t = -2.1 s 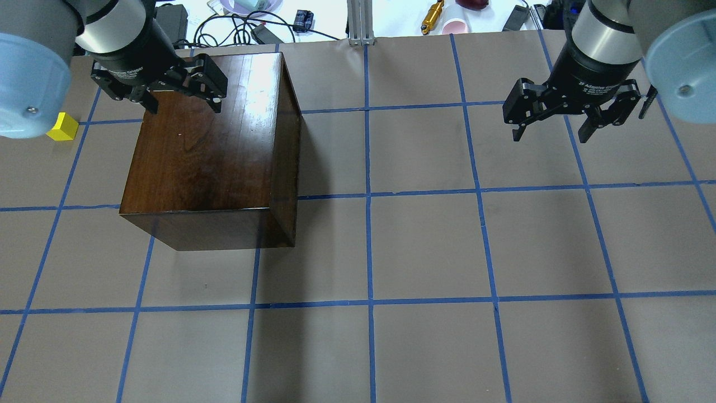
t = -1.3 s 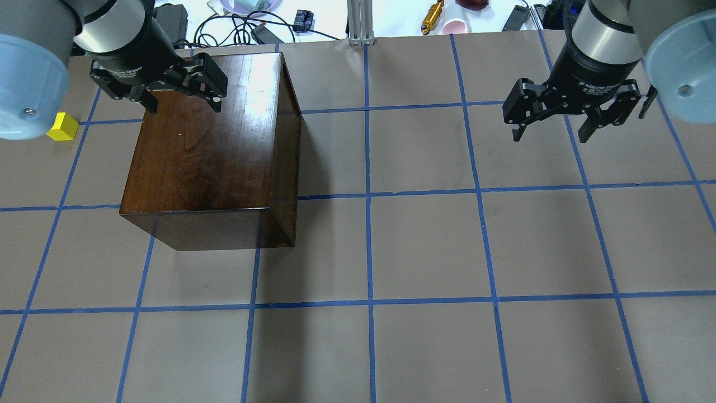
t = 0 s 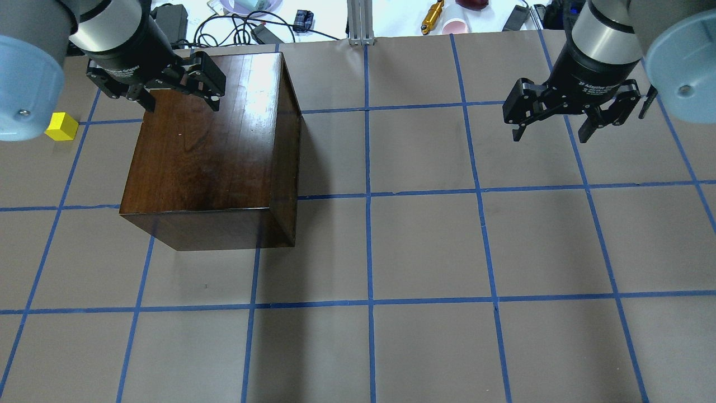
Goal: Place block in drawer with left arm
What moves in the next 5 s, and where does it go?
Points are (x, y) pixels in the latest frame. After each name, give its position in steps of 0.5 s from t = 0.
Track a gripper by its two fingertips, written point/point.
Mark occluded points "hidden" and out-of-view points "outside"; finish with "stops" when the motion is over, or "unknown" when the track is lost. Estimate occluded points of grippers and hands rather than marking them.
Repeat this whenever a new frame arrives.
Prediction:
robot's left gripper: (157, 106)/(216, 105) (142, 107)/(201, 105) (104, 106)/(156, 107) (81, 113)/(125, 114) (88, 124)/(124, 120) (91, 135)/(122, 129) (109, 148)/(137, 140) (122, 156)/(148, 146) (126, 161)/(152, 151) stops

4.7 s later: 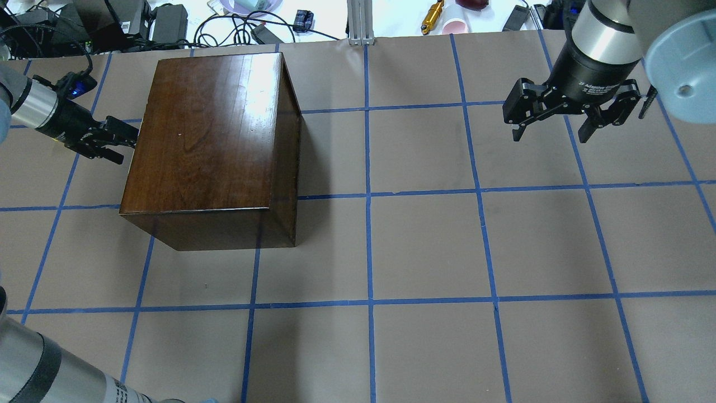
wooden drawer: hidden (186, 149) (180, 149) (177, 150) (169, 150) (161, 151) (153, 151) (148, 152) (144, 152) stops
robot's left gripper: (126, 161)/(152, 152) (121, 162)/(147, 154) (114, 161)/(141, 155) (109, 159)/(135, 154) (95, 162)/(121, 157) (87, 159)/(114, 155) (84, 160)/(111, 157) (74, 164)/(101, 161) (72, 164)/(99, 161) (69, 164)/(96, 162) (65, 162)/(93, 160)

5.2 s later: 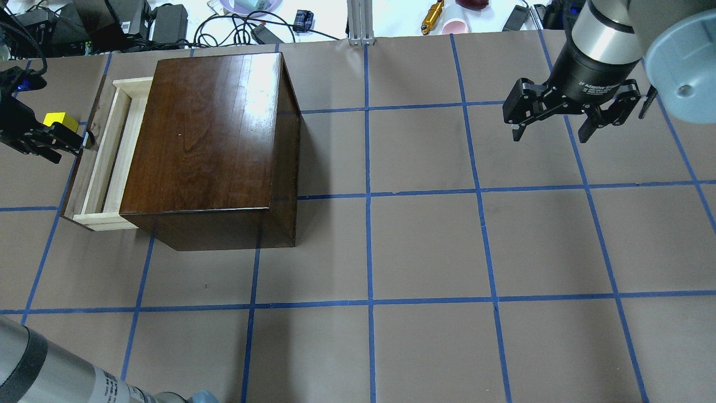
robot's left gripper: (62, 161)/(90, 159) (59, 161)/(88, 159) (55, 162)/(84, 161) (51, 164)/(79, 163) (46, 163)/(78, 161) (37, 155)/(71, 153) (23, 141)/(58, 140) (15, 123)/(50, 122) (21, 116)/(56, 115) (31, 117)/(64, 117) (41, 121)/(72, 121)

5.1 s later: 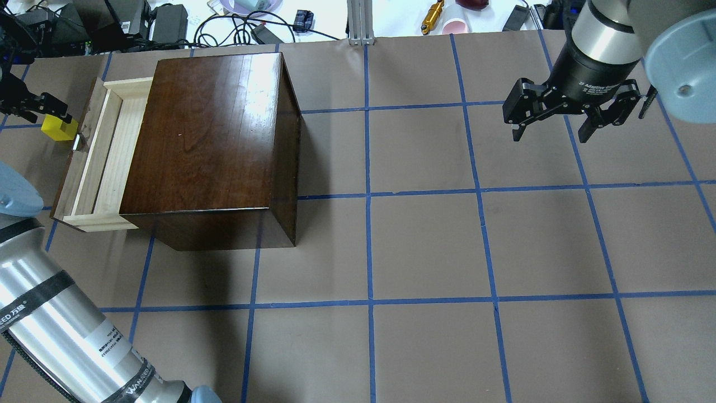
yellow block: (59, 125) (53, 119) (47, 113) (41, 108) (35, 108) (77, 123) (95, 131) (110, 138) (120, 148) stops
robot's left gripper: (42, 121)/(73, 122) (52, 123)/(71, 124) (43, 113)/(62, 113) (30, 104)/(51, 104) (25, 106)/(48, 106) (65, 121)/(90, 118) (93, 130)/(117, 127) (108, 140)/(131, 139) (115, 145)/(137, 143) (93, 135)/(132, 133) (66, 128)/(111, 127)

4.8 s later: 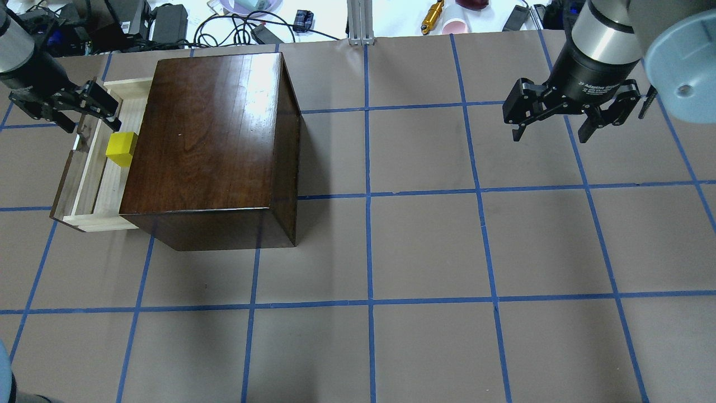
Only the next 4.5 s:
robot's left gripper: (75, 130)/(118, 128) (47, 128)/(97, 126) (46, 133)/(102, 132) (91, 135)/(152, 134) (130, 137)/(192, 134) (148, 133)/(208, 129) (149, 129)/(209, 125) stops

